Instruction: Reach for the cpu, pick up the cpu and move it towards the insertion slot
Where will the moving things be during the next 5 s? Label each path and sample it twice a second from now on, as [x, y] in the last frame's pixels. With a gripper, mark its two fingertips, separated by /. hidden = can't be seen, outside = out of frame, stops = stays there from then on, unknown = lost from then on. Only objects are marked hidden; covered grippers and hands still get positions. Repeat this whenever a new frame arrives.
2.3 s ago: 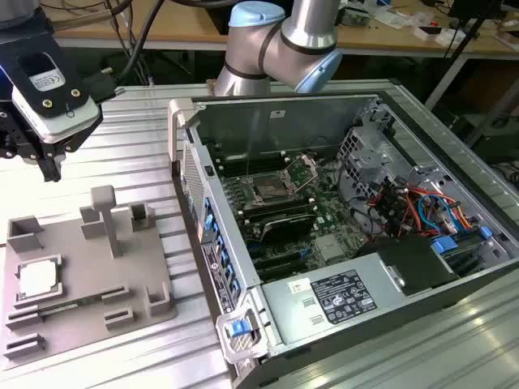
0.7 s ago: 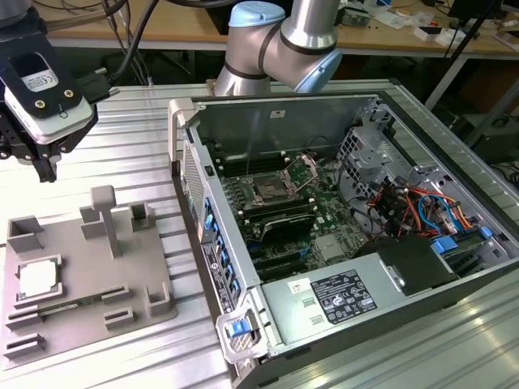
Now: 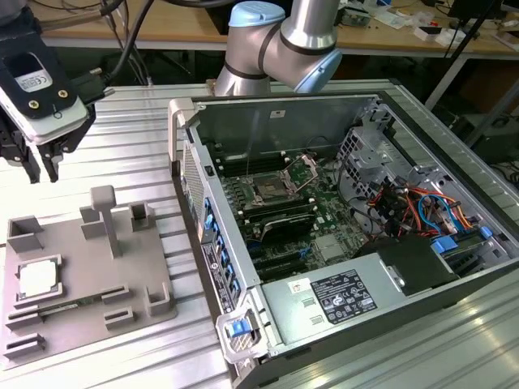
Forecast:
gripper: [52, 182]/[47, 182] [63, 180]/[26, 185] [51, 182]/outside [40, 184]/outside [40, 185]/outside [41, 187]/outside [42, 187]/outside stops

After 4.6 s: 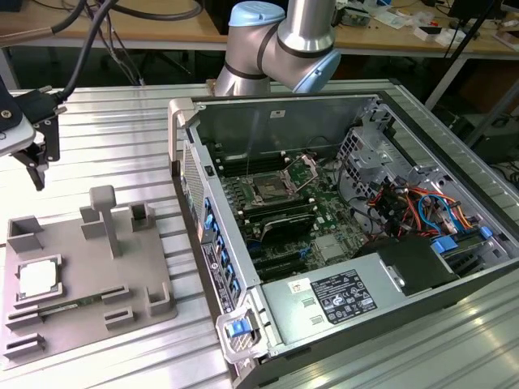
gripper: [42, 189]/outside [43, 191]/outside [43, 192]/outside [44, 193]/outside [44, 195]/outside [45, 195]/outside [45, 196]/outside [45, 197]/outside stops

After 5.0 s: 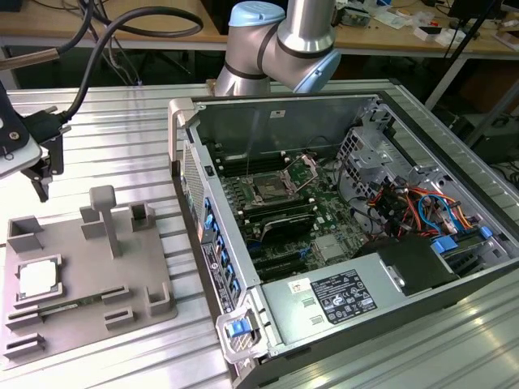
gripper: [47, 201]/outside [47, 201]/outside [48, 203]/outside [48, 205]/outside [49, 206]/outside [50, 208]/outside [51, 209]/outside [51, 210]/outside [52, 212]/outside [52, 217]/outside [53, 222]/outside

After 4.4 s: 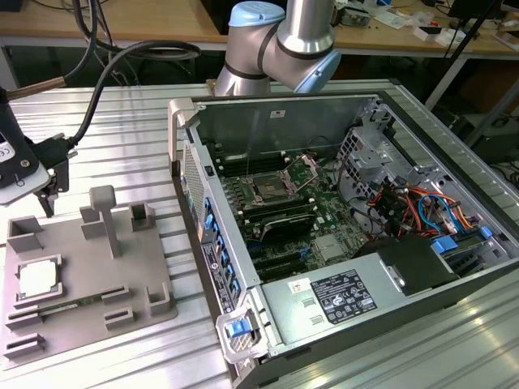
gripper: [52, 215]/outside [53, 221]/outside [53, 225]/outside [53, 225]/outside [53, 226]/outside [54, 227]/outside [55, 229]/[1, 240] [56, 230]/[2, 241] [56, 232]/[3, 242] [57, 233]/[4, 243] [58, 235]/[6, 246]

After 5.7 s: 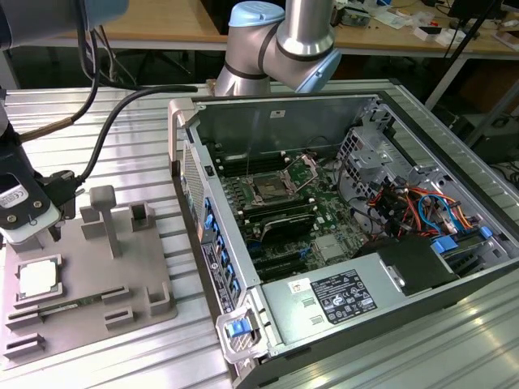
gripper: [60, 239]/[8, 249] [60, 239]/[8, 249] [60, 240]/[9, 250] [61, 243]/[10, 254] [62, 247]/[12, 258] [64, 252]/[14, 262] [65, 257]/[16, 267] [66, 262]/[17, 273] [65, 265]/[17, 277] [64, 268]/[17, 281] [65, 271]/[19, 284]

